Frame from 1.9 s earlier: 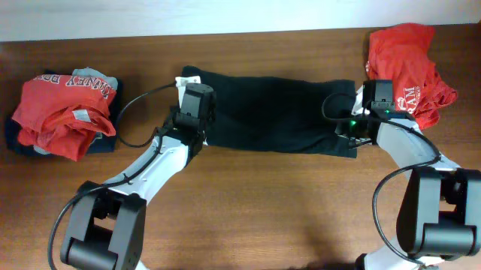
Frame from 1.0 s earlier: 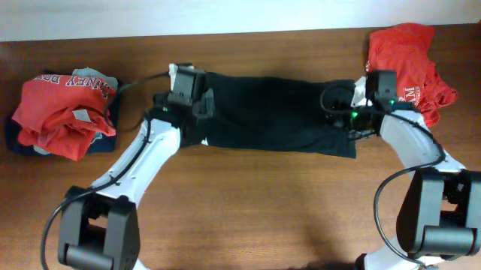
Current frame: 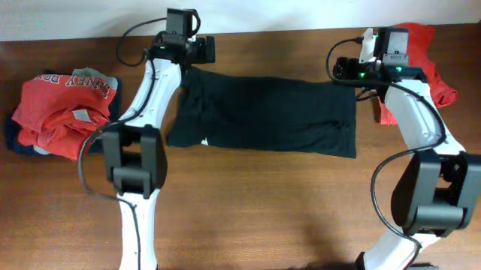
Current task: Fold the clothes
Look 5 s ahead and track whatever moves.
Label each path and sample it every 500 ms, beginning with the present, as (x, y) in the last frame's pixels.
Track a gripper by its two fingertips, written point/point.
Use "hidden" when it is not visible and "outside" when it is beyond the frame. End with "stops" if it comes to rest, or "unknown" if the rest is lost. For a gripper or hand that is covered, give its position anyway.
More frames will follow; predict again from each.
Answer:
black t-shirt: (261, 114) (261, 114) (261, 114) (261, 114) (259, 113) (256, 113) (257, 113) (257, 113) (257, 112) (255, 108) (251, 110)
robot's left gripper: (178, 47)/(210, 47) (190, 65)/(200, 65) (188, 64)/(201, 65) (195, 73)/(195, 73) (188, 55)/(188, 55) (185, 78)/(185, 78) (192, 79)/(192, 79) (193, 77)/(193, 77) (194, 72)/(194, 72) (184, 63)/(184, 63) (173, 69)/(173, 69)
robot's right gripper: (335, 70)/(365, 73) (334, 72)/(364, 75) (334, 73)/(364, 76) (334, 73)/(364, 76) (334, 74)/(364, 78) (329, 80)/(357, 84) (330, 66)/(355, 68) (321, 79)/(343, 81) (326, 79)/(334, 79) (337, 70)/(338, 70) (349, 86)/(350, 87)

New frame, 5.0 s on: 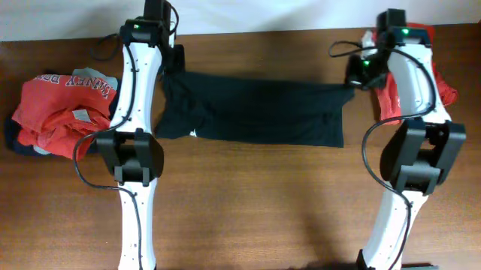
black t-shirt: (251, 110) (248, 117) (247, 121) (246, 122) (245, 122) (243, 122) (242, 122) (262, 121) (270, 119) (258, 118) (252, 118)
robot's left gripper: (173, 69)/(173, 69) (173, 83)/(173, 83) (173, 101)/(173, 101) (171, 107)/(175, 106) (158, 108)/(184, 105) (131, 69)/(164, 62) (115, 51)/(152, 44) (108, 51)/(146, 44) stops
robot's right gripper: (349, 86)/(350, 87) (342, 96)/(343, 96) (342, 109)/(342, 109) (339, 117)/(344, 118) (331, 115)/(352, 121) (327, 125)/(348, 131) (325, 129)/(331, 131) (343, 131)/(343, 131) (358, 113)/(359, 113) (291, 116)/(291, 116) (272, 115)/(276, 115)

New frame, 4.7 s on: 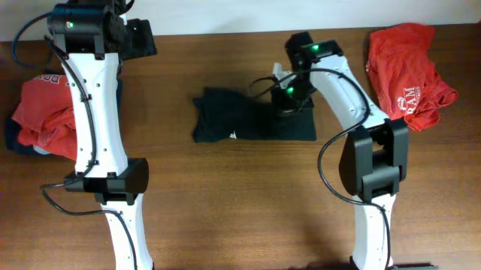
black t-shirt: (253, 118) (252, 118) (251, 118) (251, 118) (251, 118) (251, 118) (251, 118) (251, 118) (225, 118) (204, 118) (205, 116)
robot's left gripper: (107, 52)/(146, 44) (107, 52)/(147, 44) (107, 52)/(147, 44) (114, 53)/(153, 44) (163, 100)/(194, 93) (189, 117)/(213, 111) (207, 120)/(224, 119) (204, 122)/(216, 122) (200, 127)/(200, 127) (166, 110)/(166, 110) (170, 107)/(171, 107)
robot's right gripper: (275, 117)/(277, 116) (273, 112)/(277, 112) (270, 112)/(283, 111) (260, 97)/(291, 94) (297, 73)/(330, 75) (298, 74)/(332, 74) (298, 74)/(332, 75) (298, 74)/(332, 75) (298, 74)/(332, 74) (298, 75)/(329, 75) (264, 108)/(264, 108)

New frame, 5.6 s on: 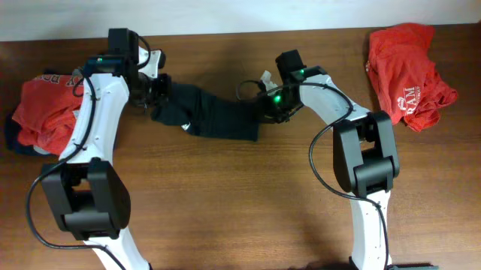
black t-shirt: (206, 113) (216, 114) (225, 115) (225, 116) (225, 116) (225, 116) (226, 115) (226, 115) (226, 115) (233, 113) (244, 109)
robot's left gripper: (170, 98)/(171, 98) (198, 98)/(199, 98) (218, 104)/(219, 104) (221, 106)/(222, 106) (224, 97)/(256, 107) (232, 84)/(264, 93) (154, 39)/(193, 38) (132, 51)/(171, 46) (131, 52)/(171, 48) (131, 55)/(171, 51) (132, 59)/(172, 54)
robot's right gripper: (250, 119)/(250, 120) (249, 125)/(250, 125) (246, 120)/(246, 120) (265, 81)/(268, 85) (309, 44)/(311, 51) (309, 46)/(312, 54) (263, 91)/(273, 93) (229, 98)/(242, 96) (230, 85)/(242, 83) (253, 88)/(253, 88) (275, 98)/(275, 98)

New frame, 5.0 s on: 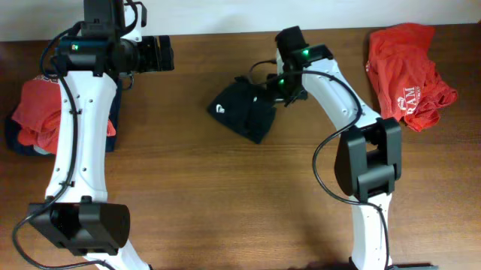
robot's left gripper: (132, 59)/(172, 54) (132, 59)/(171, 54) (132, 59)/(171, 54) (125, 59)/(165, 54) (123, 60)/(163, 55) (123, 60)/(163, 55) (125, 64)/(164, 59) (114, 62)/(154, 57) (102, 65)/(143, 58) stops
robot's right gripper: (275, 98)/(275, 98) (274, 121)/(275, 121) (264, 107)/(285, 107) (235, 81)/(236, 81) (245, 92)/(245, 92) (243, 118)/(243, 118) (238, 105)/(244, 108) (230, 113)/(237, 114) (238, 135)/(247, 136) (241, 129)/(250, 129) (243, 130)/(248, 131)

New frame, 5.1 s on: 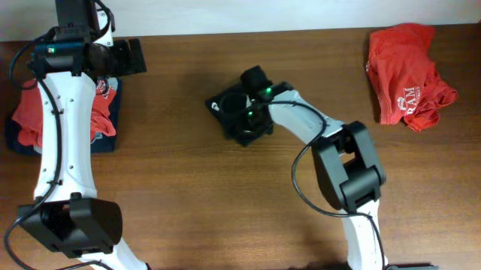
black t-shirt: (240, 112) (213, 122) (213, 122) (213, 122) (213, 122) (213, 122) (213, 121) (213, 116) (197, 104) (174, 87) (143, 63)
robot's left gripper: (100, 67)/(140, 59) (103, 67)/(143, 59) (111, 72)/(150, 64) (157, 112)/(191, 107) (210, 115)/(235, 140) (210, 126)/(222, 154) (215, 129)/(224, 151) (220, 129)/(221, 131) (210, 121)/(211, 122) (169, 84)/(170, 86) (103, 65)/(104, 68)
robot's right gripper: (236, 131)/(241, 132) (206, 139)/(211, 139) (206, 97)/(217, 98) (273, 55)/(286, 61) (311, 62)/(324, 68) stops

